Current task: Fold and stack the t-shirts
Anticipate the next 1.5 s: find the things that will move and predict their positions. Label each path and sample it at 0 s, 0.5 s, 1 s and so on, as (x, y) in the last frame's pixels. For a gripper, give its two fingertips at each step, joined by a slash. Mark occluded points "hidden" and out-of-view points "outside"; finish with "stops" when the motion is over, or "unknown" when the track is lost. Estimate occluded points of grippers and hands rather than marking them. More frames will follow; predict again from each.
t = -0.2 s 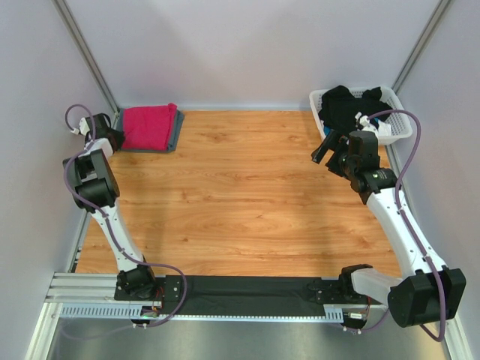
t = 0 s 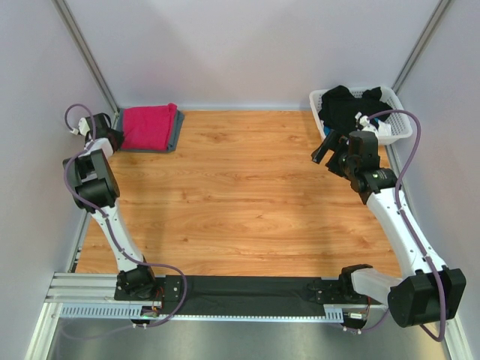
robot's left gripper: (122, 139)/(122, 139) (108, 140)/(117, 124) (122, 166)/(145, 156) (142, 205)/(162, 193)
robot's right gripper: (314, 154)/(337, 166) (315, 144)/(339, 155) (317, 161)/(341, 170) (318, 187)/(341, 196)

